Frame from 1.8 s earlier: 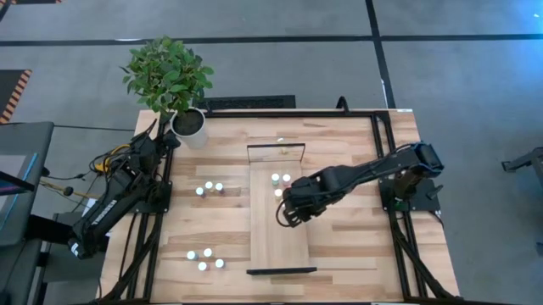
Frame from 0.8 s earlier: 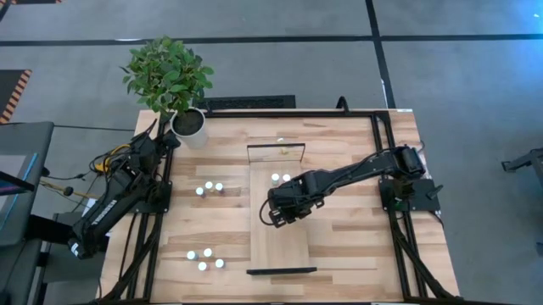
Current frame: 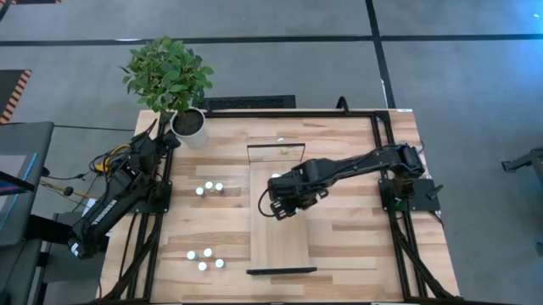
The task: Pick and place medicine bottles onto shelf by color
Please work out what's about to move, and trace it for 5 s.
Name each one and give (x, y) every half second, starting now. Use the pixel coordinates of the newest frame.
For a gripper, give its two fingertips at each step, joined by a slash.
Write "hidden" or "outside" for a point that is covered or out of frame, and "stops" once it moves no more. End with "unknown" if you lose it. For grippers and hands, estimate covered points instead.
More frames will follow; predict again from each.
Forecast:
robot's right gripper: (288, 214)/(299, 208) (306, 185)/(316, 181) (320, 146)/(328, 144) (301, 131)/(312, 130) (290, 131)/(303, 127) (286, 133)/(298, 129) (281, 136)/(294, 132) (274, 134)/(289, 130) (272, 137)/(286, 132) (273, 145)/(288, 141) (273, 145)/(287, 142)

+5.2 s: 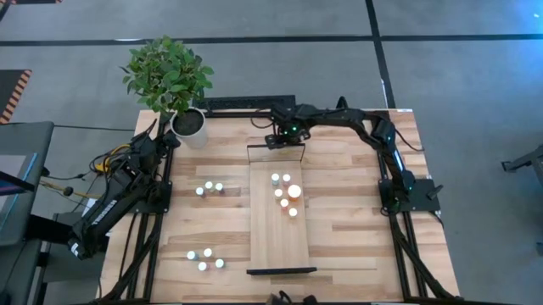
robot's right gripper: (275, 147)/(284, 145) (279, 149)/(279, 149) (275, 148)/(277, 147) (270, 147)/(278, 146) (265, 141)/(282, 147) (266, 138)/(282, 148) (265, 139)/(281, 148) (265, 140)/(277, 146) (267, 146)/(274, 149) (271, 148)/(275, 149) (271, 148)/(275, 149)

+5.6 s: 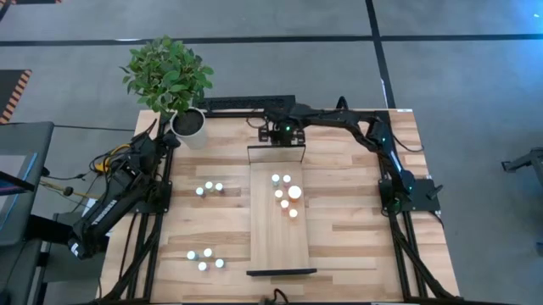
yellow bottle with white cap: hidden (287, 127) (295, 117) (303, 111) (306, 111) (302, 119) (297, 128) (293, 138) (291, 126) (290, 122) (289, 119)
robot's right gripper: (272, 144)/(275, 145) (277, 134)/(280, 134) (287, 110)/(291, 110) (300, 103)/(304, 103) (300, 102)/(303, 102) (297, 120)/(299, 118) (293, 132)/(294, 127) (291, 141)/(291, 136) (287, 130)/(289, 124) (285, 121)/(287, 116) (284, 120)/(287, 115)

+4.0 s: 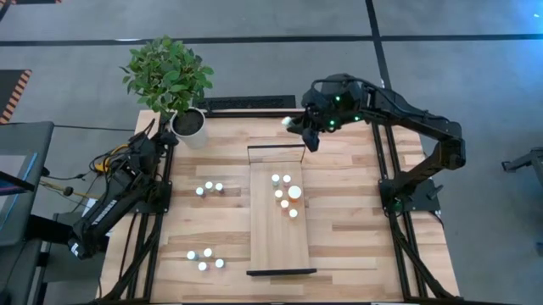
yellow bottle with white cap: (291, 126) (290, 122) (289, 119) (289, 122) (289, 133) (289, 139) (301, 147) (318, 168) (328, 179) (324, 182) (316, 182)
robot's left gripper: (159, 133)/(167, 129) (168, 135)/(173, 130) (173, 138)/(176, 132) (181, 141)/(184, 135) (191, 129)/(189, 126) (193, 128)/(188, 132) (235, 132)/(233, 141) (285, 151)/(280, 161) (300, 153)/(298, 170) (303, 155)/(300, 176) (304, 158)/(300, 179)
robot's right gripper: (287, 130)/(289, 124) (285, 121)/(287, 116) (284, 120)/(287, 115) (285, 122)/(286, 117) (285, 137)/(286, 131) (287, 144)/(288, 138) (299, 149)/(299, 142) (319, 176)/(319, 169) (328, 185)/(327, 178) (323, 188)/(321, 183) (313, 186)/(311, 181)

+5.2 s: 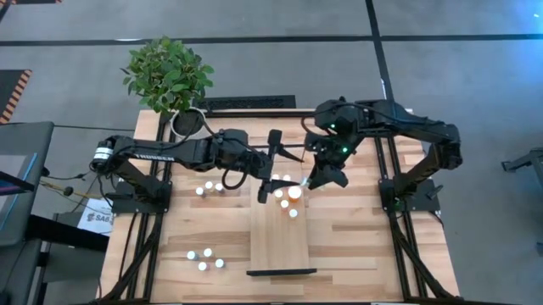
yellow bottle with white cap: (312, 183) (306, 183) (304, 181) (311, 174) (310, 157) (307, 154) (305, 152) (305, 152) (301, 157) (295, 165) hidden
robot's left gripper: (303, 161)/(299, 182) (302, 166)/(297, 186) (301, 166)/(297, 186) (301, 151)/(299, 172) (301, 142)/(302, 163) (302, 141)/(303, 162) (303, 147)/(303, 156) (304, 147)/(304, 156) (303, 147)/(304, 155) (295, 158)/(296, 165) (260, 170)/(262, 174)
robot's right gripper: (309, 188)/(308, 184) (304, 189)/(303, 185) (300, 182)/(300, 178) (310, 175)/(309, 172) (307, 158)/(306, 155) (303, 153)/(302, 150) (304, 154)/(302, 150) (307, 156)/(305, 153) (316, 160)/(311, 154) (351, 135)/(345, 128) (364, 138)/(360, 130)

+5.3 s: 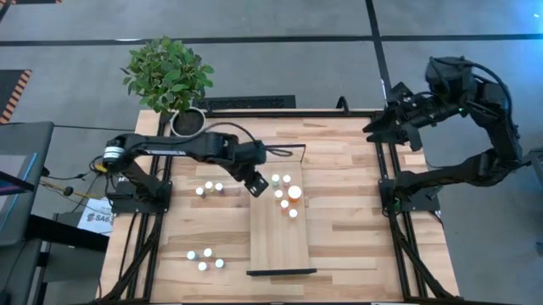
robot's right gripper: (367, 140)/(363, 131) (377, 116)/(382, 103) (398, 100)/(409, 88) (432, 100)/(443, 90) (396, 119)/(403, 110) (361, 139)/(365, 129) (348, 153)/(351, 144) (343, 160)/(347, 152) (343, 165)/(348, 157) (347, 167)/(352, 160) (347, 167)/(352, 160)

